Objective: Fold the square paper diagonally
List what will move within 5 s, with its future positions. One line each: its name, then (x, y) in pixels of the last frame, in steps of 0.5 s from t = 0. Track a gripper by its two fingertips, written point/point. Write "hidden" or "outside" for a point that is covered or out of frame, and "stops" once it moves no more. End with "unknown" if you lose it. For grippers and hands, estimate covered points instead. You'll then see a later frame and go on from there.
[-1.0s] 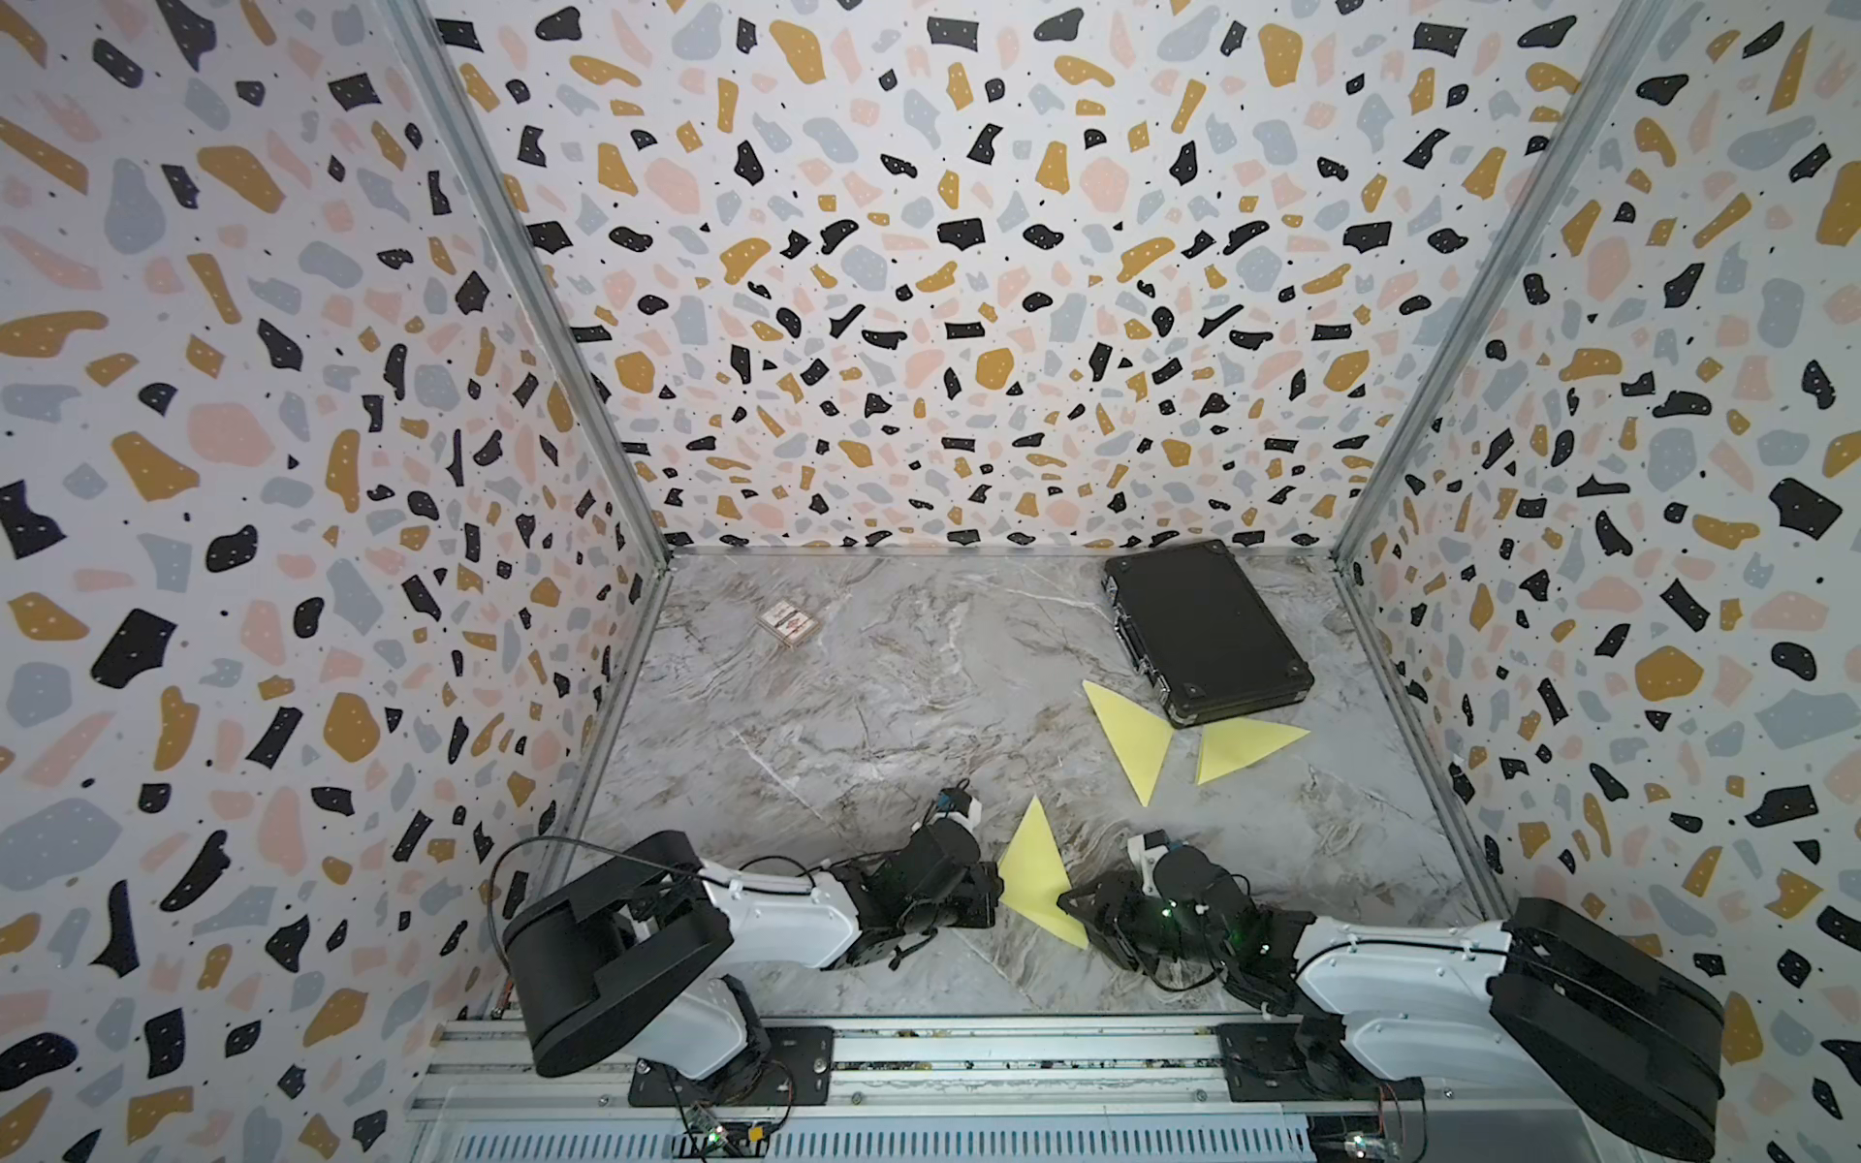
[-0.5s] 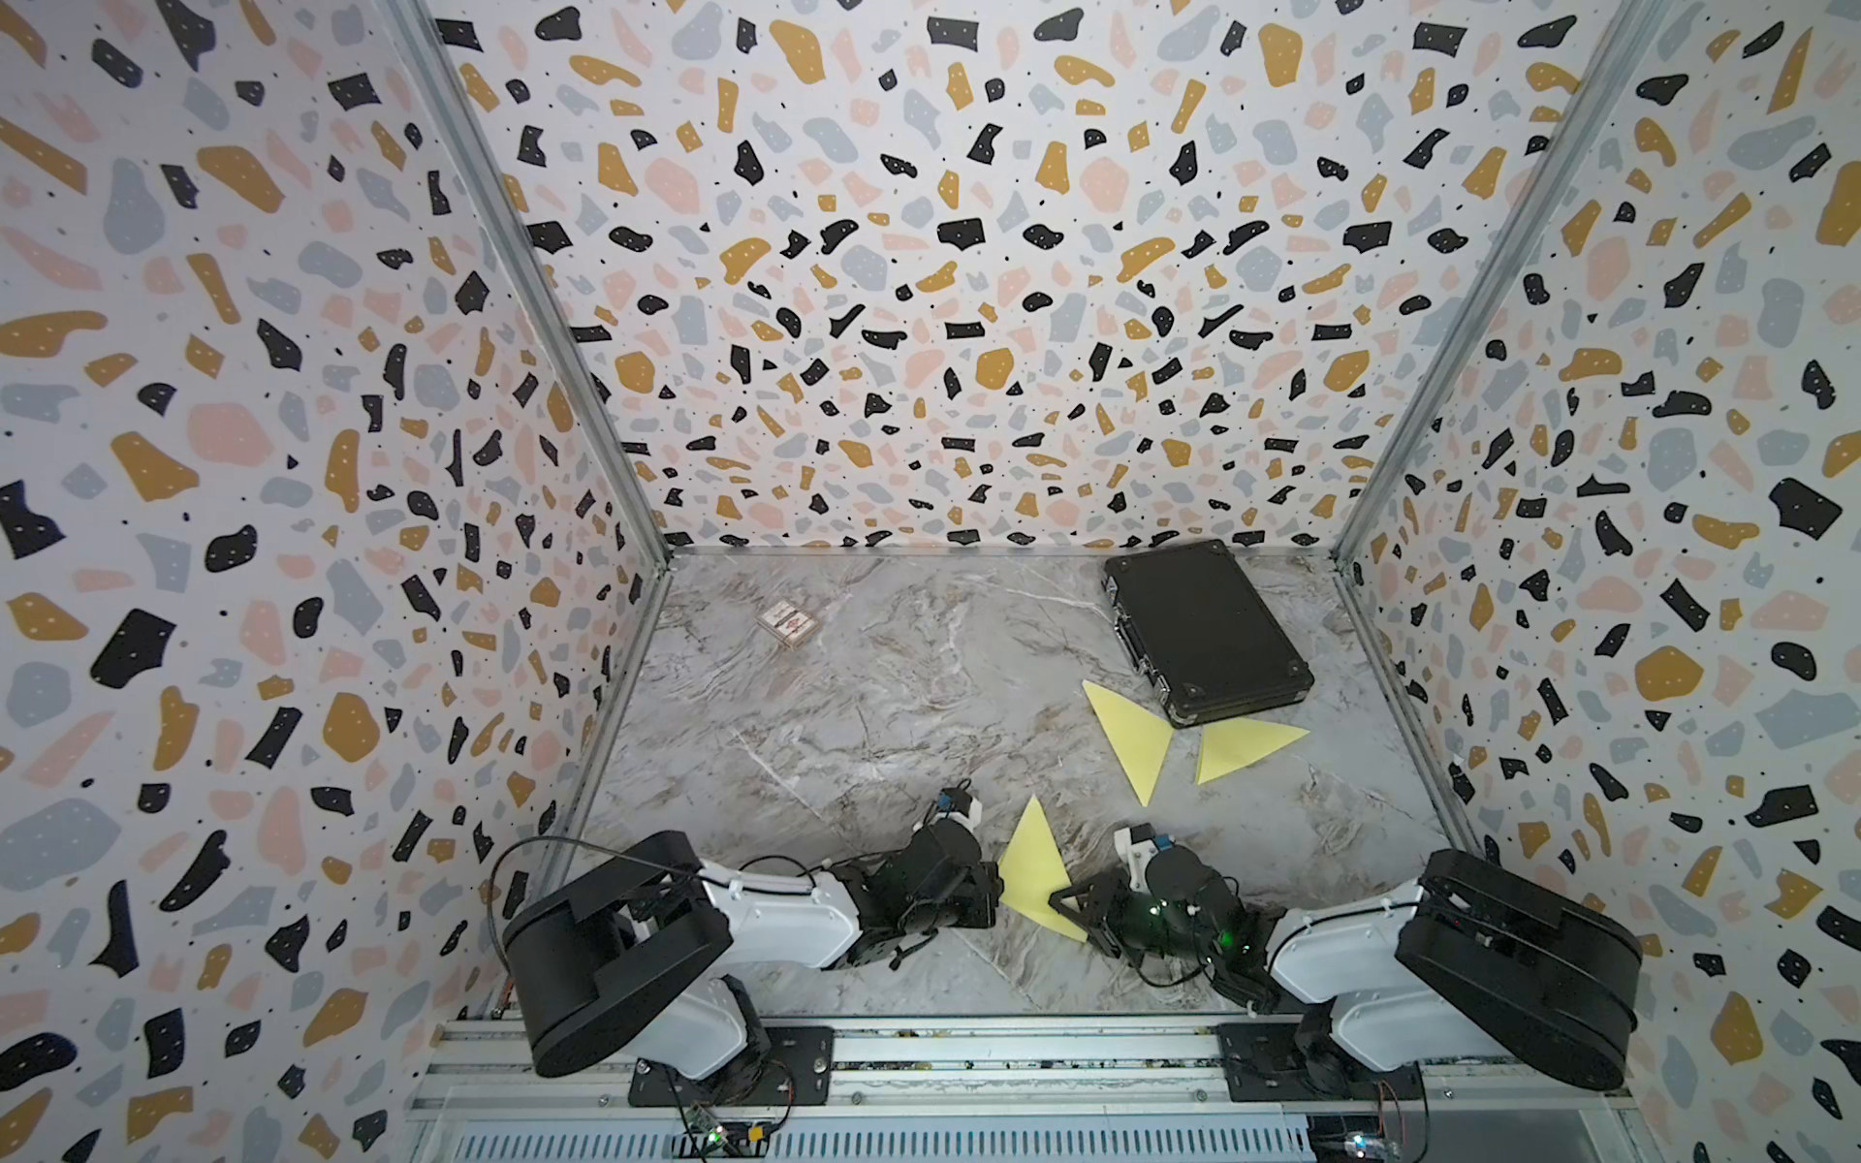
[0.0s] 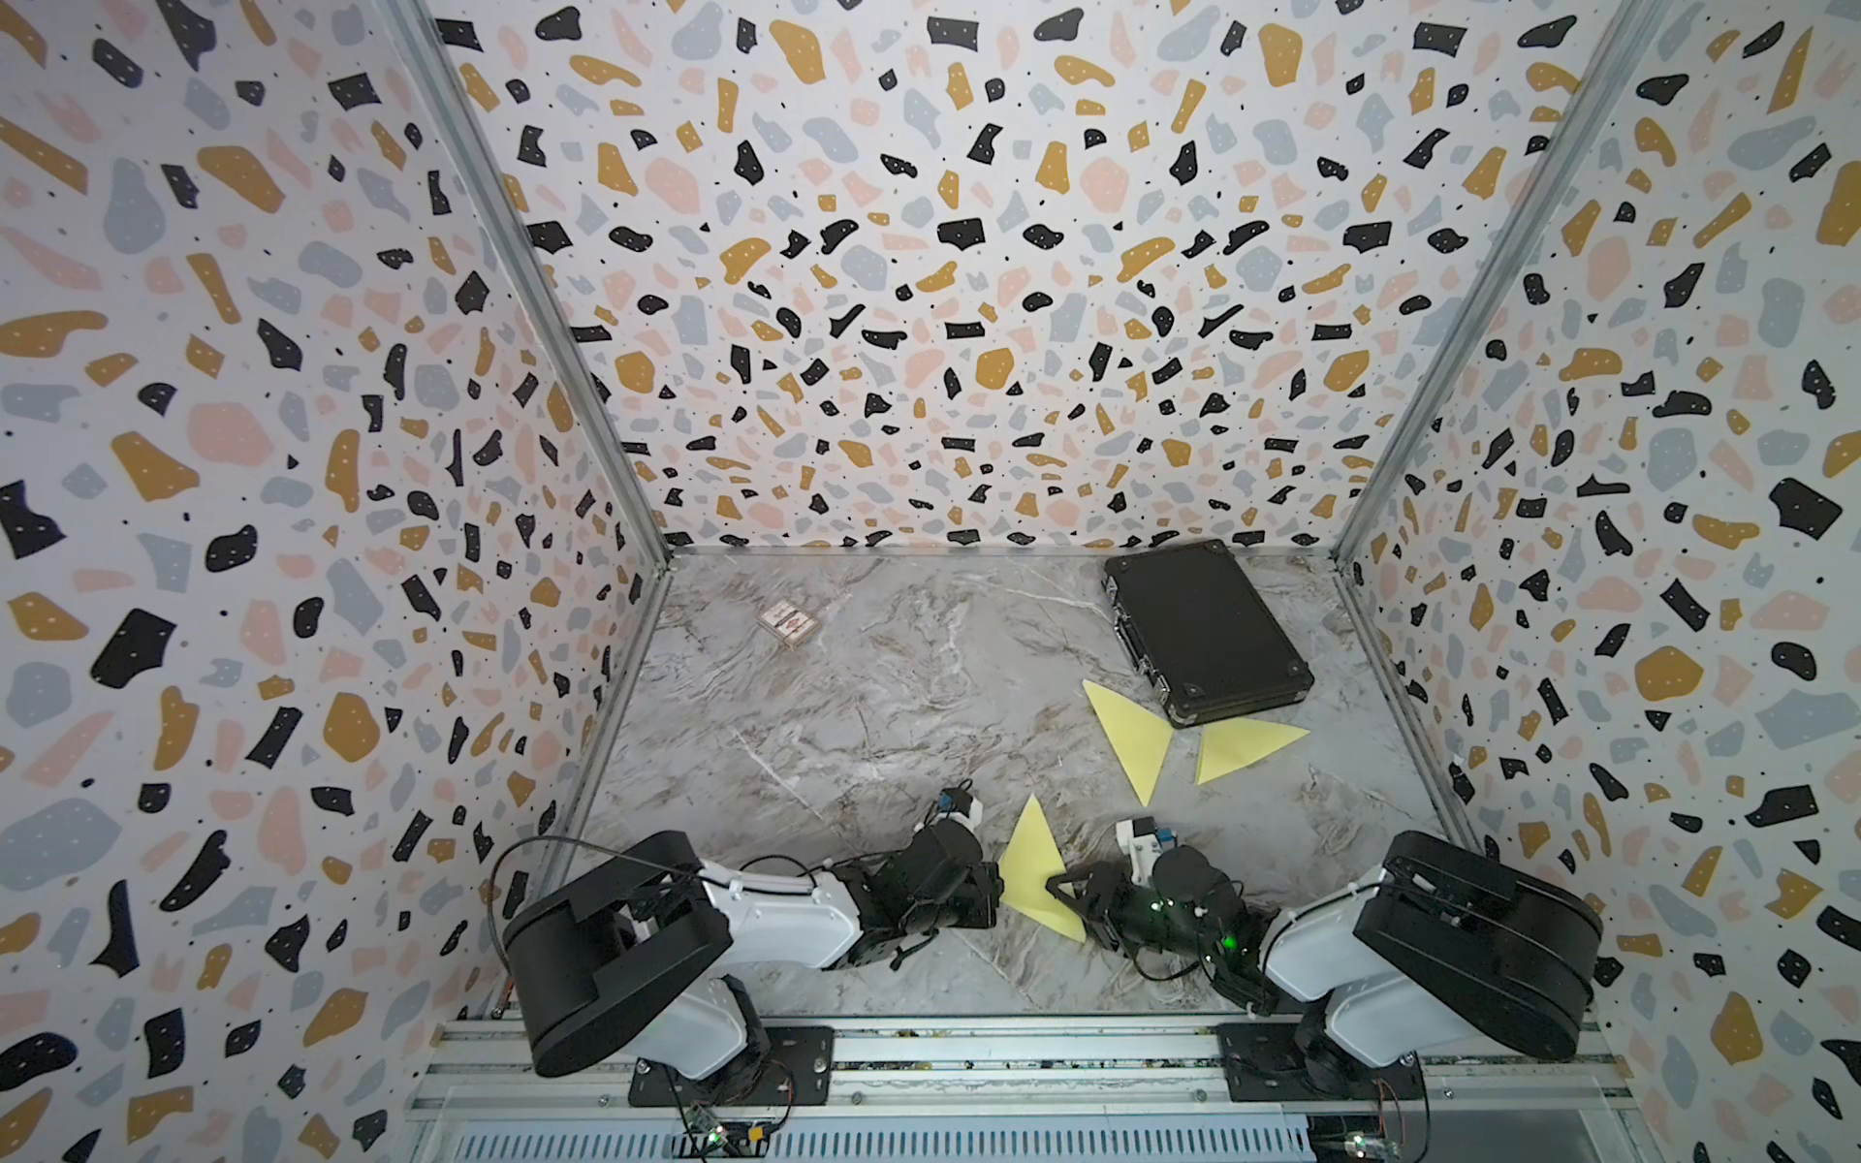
yellow folded paper triangle: (1038, 878) (1035, 875) (1035, 875) (1035, 875) (1036, 876) (1037, 877) (1032, 872) (1090, 811) hidden hidden hidden
robot's left gripper: (998, 889)/(1000, 889) (998, 889)/(1000, 889) (998, 889)/(999, 889) (998, 890)/(999, 890) (998, 890)/(999, 890) (999, 891)/(1000, 891) (998, 893)/(999, 893) (942, 893)/(958, 895) (903, 902)/(919, 903) (886, 907)/(901, 907) (887, 909)/(902, 908)
robot's right gripper: (1049, 882)/(1059, 897) (1049, 881)/(1056, 892) (1053, 886)/(1059, 894) (1048, 894)/(1059, 906) (1051, 901)/(1051, 902) (1039, 878)/(1062, 892) (1039, 860)/(1040, 861) (1108, 787)/(1110, 786) (1098, 786)/(1099, 785) (1071, 798)/(1073, 797) (1064, 773)/(1065, 772)

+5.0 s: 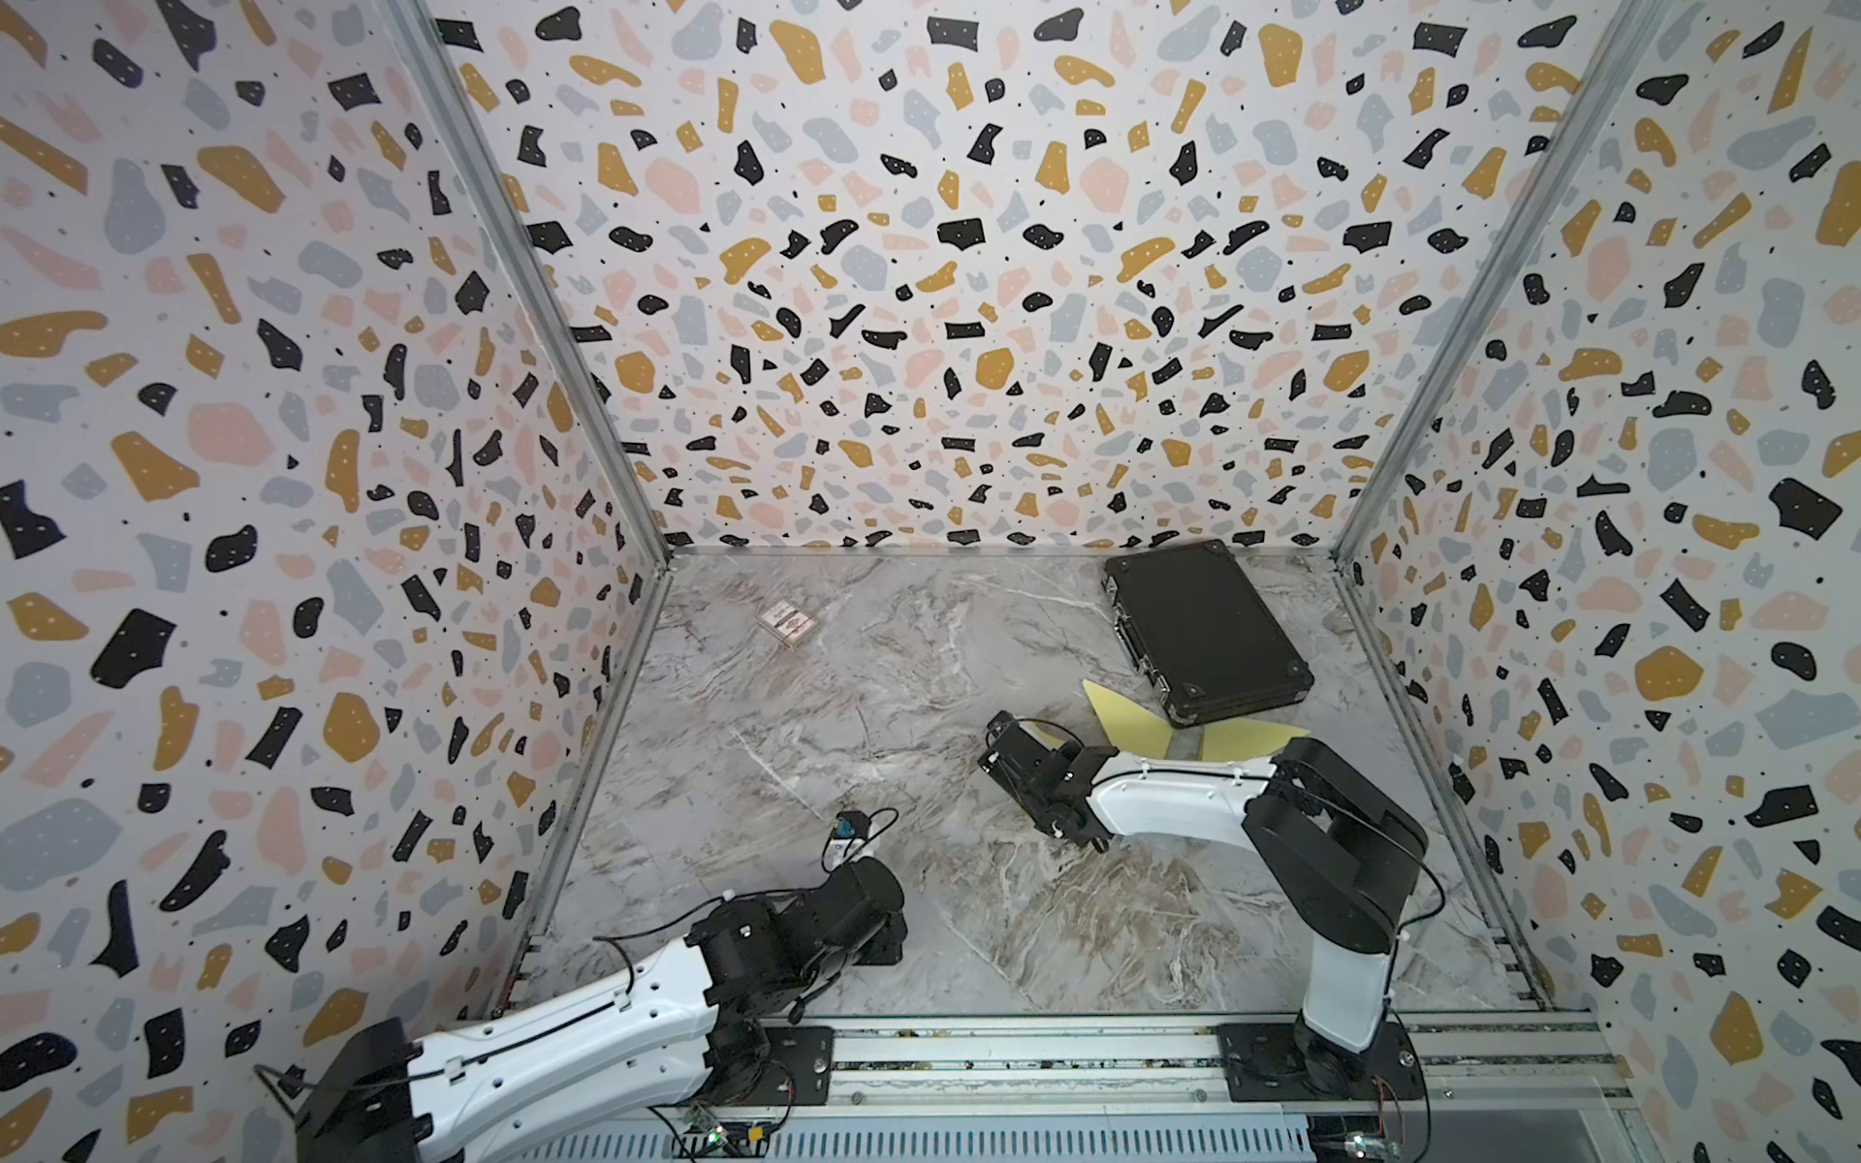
robot's left gripper: (887, 909)/(902, 908) (887, 909)/(902, 909) (887, 909)/(902, 909) (882, 903)/(903, 903) (863, 832)/(941, 842) (837, 751)/(924, 765) (749, 698)/(842, 689) (692, 711)/(772, 692) (736, 707)/(809, 706) (731, 739)/(804, 734) (729, 730)/(802, 725)
robot's right gripper: (1063, 771)/(1064, 770) (1067, 769)/(1073, 763) (1066, 775)/(1086, 757) (1044, 764)/(1073, 743) (1084, 733)/(1121, 715) (1168, 723)/(1257, 707) (1224, 673)/(1317, 669) (1268, 692)/(1351, 700) (1243, 717)/(1320, 722) (1223, 723)/(1297, 723) (1222, 722)/(1295, 722)

